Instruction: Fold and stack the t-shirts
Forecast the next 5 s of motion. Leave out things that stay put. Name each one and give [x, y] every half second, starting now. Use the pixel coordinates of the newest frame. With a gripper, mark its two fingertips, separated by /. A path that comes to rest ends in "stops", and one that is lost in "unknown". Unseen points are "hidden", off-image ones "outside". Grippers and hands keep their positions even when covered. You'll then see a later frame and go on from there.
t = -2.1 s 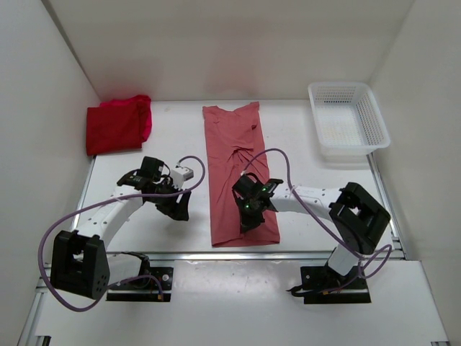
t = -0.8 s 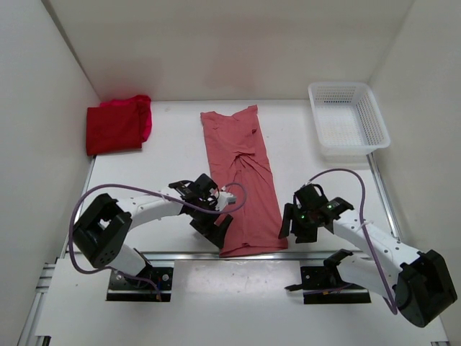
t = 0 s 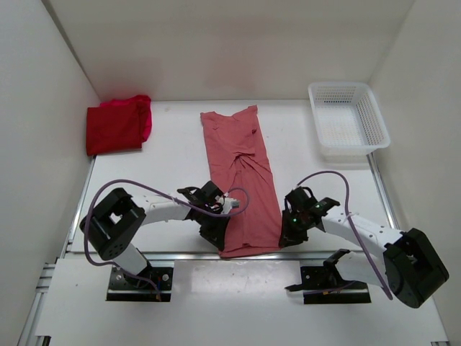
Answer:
salmon-pink t-shirt: [242, 183] [238, 168] [237, 160] [236, 154] [236, 154] [236, 154] [236, 154] [236, 154] [236, 154] [235, 155] [232, 162]
left gripper: [220, 248]/[223, 250] [218, 215]/[221, 217] [212, 191]/[215, 192] [204, 168]/[209, 170] [188, 157]/[205, 160] [175, 165]/[192, 167] [178, 171]/[195, 174] [191, 183]/[207, 189] [201, 192]/[216, 199] [205, 194]/[216, 198] [201, 199]/[205, 201]
right gripper: [279, 245]/[282, 247] [263, 210]/[265, 212] [260, 183]/[262, 185] [257, 158]/[261, 158] [254, 142]/[265, 142] [230, 161]/[233, 161] [227, 151]/[230, 151] [248, 177]/[259, 179] [262, 195]/[279, 198] [260, 192]/[271, 195] [258, 201]/[262, 203]

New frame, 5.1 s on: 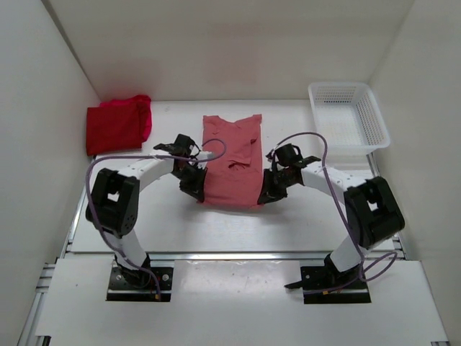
salmon-pink t-shirt: [232, 163] [227, 177] [225, 183] [227, 185] [228, 186] [228, 185] [228, 182] stops
left gripper: [200, 200]/[203, 202] [185, 200]/[187, 202] [187, 189]/[189, 190] [193, 180]/[196, 181] [189, 202]/[192, 203] [190, 195]/[194, 196] [195, 176]/[198, 176] [186, 164]/[193, 165] [184, 159]/[196, 161] [199, 166]/[206, 167] [201, 165]/[205, 166]
right gripper: [258, 203]/[260, 204] [253, 204]/[255, 205] [252, 191]/[255, 192] [257, 188]/[259, 189] [257, 206]/[259, 208] [257, 195]/[259, 197] [258, 174]/[260, 176] [256, 157]/[265, 161] [254, 151]/[269, 157] [250, 163]/[265, 166] [252, 164]/[259, 165]

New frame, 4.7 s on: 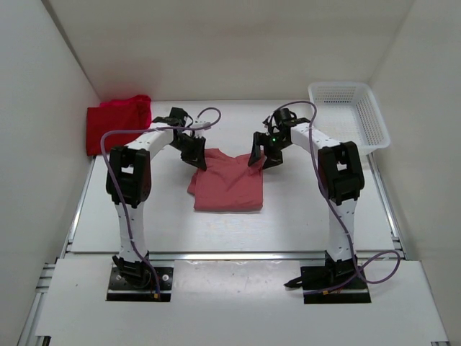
salmon-pink t-shirt: [228, 182] [226, 180] [230, 162] [235, 161] [235, 161] [235, 161] [233, 160] [206, 144] [160, 120] [132, 118] [120, 120]
left gripper: [202, 169]/[206, 170] [201, 163]/[204, 164] [207, 140]/[209, 141] [205, 144]/[221, 146] [199, 140]/[214, 144] [205, 154]/[217, 161] [208, 154]/[214, 158] [188, 137]/[191, 138] [145, 111]/[148, 112] [105, 108]/[109, 109] [78, 119]/[94, 120]
right gripper: [249, 166]/[263, 169] [254, 163]/[257, 164] [257, 145]/[260, 147] [263, 136]/[275, 142] [268, 149]/[284, 155] [277, 149]/[294, 156] [287, 152]/[304, 159] [291, 152]/[309, 160] [291, 152]/[308, 160] [286, 150]/[304, 157] [280, 146]/[298, 151]

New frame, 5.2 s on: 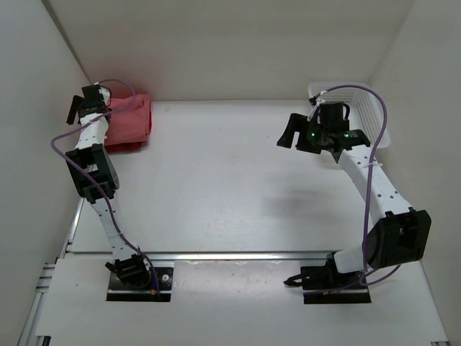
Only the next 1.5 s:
left gripper: [69, 124]/[92, 125] [124, 153]/[149, 160] [183, 211]/[190, 210] [177, 233]/[187, 233]
right gripper: [277, 145]/[296, 149] [284, 153]/[306, 159] [297, 171]/[322, 180] [297, 184]/[322, 193]

